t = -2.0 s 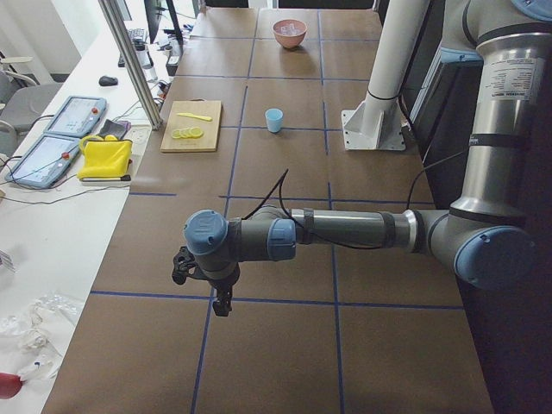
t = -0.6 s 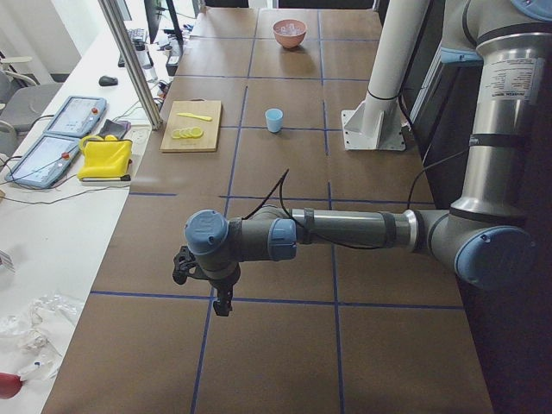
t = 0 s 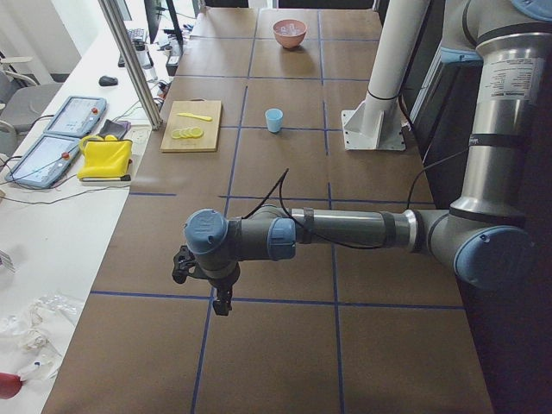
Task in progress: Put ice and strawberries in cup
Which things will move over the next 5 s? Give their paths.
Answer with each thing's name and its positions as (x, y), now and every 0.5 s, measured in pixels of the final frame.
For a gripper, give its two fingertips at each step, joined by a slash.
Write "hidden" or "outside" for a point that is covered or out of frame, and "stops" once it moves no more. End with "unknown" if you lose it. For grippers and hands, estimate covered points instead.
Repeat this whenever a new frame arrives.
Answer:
right gripper: outside outside outside outside outside (282, 10)/(284, 10) (285, 16)/(287, 16) (288, 22)/(290, 22) (288, 29)/(290, 29) stops

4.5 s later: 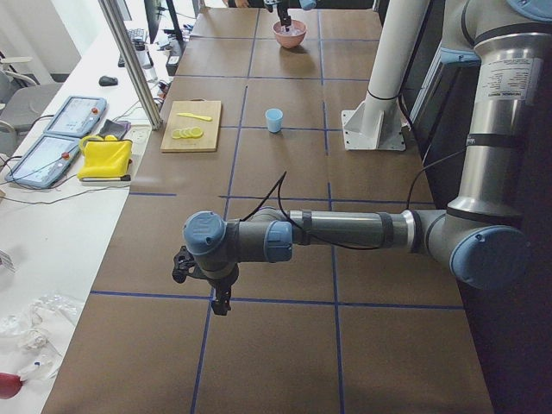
right gripper: (286, 31)/(289, 30) (285, 30)/(288, 30) (285, 29)/(287, 29) (279, 22)/(281, 22) (271, 20)/(273, 20) (261, 34)/(262, 33) (261, 61)/(263, 60) (262, 88)/(264, 87) (264, 107)/(266, 106) (269, 110)/(270, 109) (270, 111)/(272, 110)

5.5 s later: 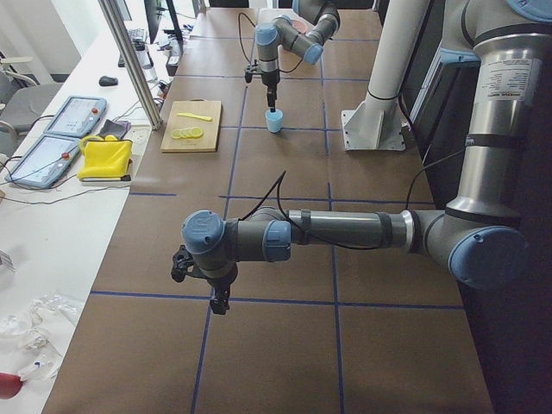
left gripper: (219, 314)/(223, 309) (218, 312)/(221, 306) (216, 309)/(219, 304) (215, 308)/(219, 303) (215, 307)/(218, 302) stops
right gripper: (272, 112)/(273, 111) (271, 81)/(272, 81) (269, 51)/(271, 50) (273, 36)/(275, 36) (279, 28)/(281, 28) (285, 20)/(287, 20) (288, 18)/(290, 18) (289, 21)/(291, 21) (290, 23)/(292, 23) (291, 25)/(293, 25) (292, 28)/(294, 27)

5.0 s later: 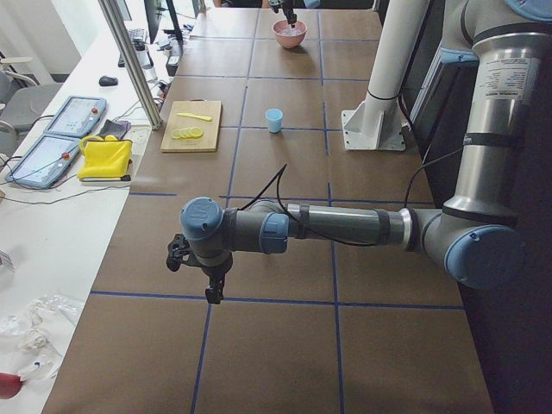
right gripper: (292, 28)/(294, 27) (292, 28)/(294, 27) (291, 28)/(293, 27) (281, 29)/(283, 28) (271, 29)/(273, 29) (263, 35)/(265, 35) (264, 66)/(266, 65) (267, 90)/(269, 89) (273, 107)/(275, 106) (274, 112)/(276, 111) (274, 113)/(276, 112)

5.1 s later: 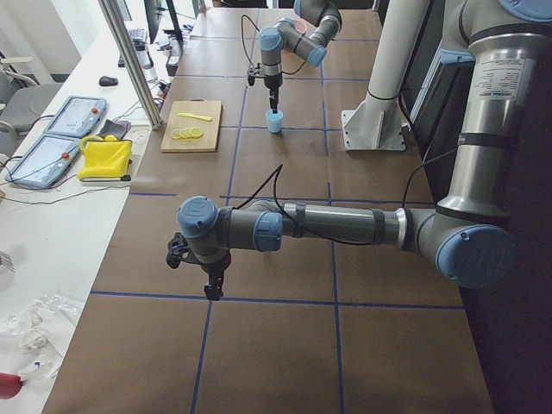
left gripper: (213, 300)/(216, 295) (210, 294)/(214, 290) (208, 289)/(212, 285) (207, 287)/(211, 283) stops
right gripper: (274, 113)/(276, 112) (271, 77)/(273, 76) (268, 42)/(270, 41) (277, 21)/(279, 21) (285, 19)/(287, 19) (288, 26)/(290, 25) (291, 29)/(292, 29) (292, 31)/(294, 30) stops

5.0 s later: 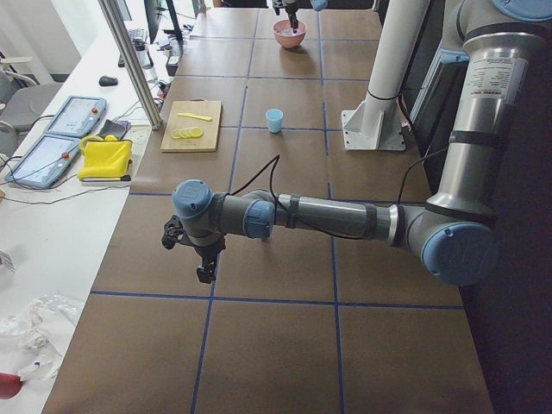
right gripper: (294, 33)/(296, 32) (294, 33)/(296, 32) (295, 33)/(296, 32) (295, 33)/(296, 32) (293, 33)/(295, 32) (290, 26)/(292, 26) (287, 20)/(288, 20) (271, 32)/(273, 31) (268, 52)/(269, 51) (271, 77)/(273, 76) (274, 101)/(276, 101)

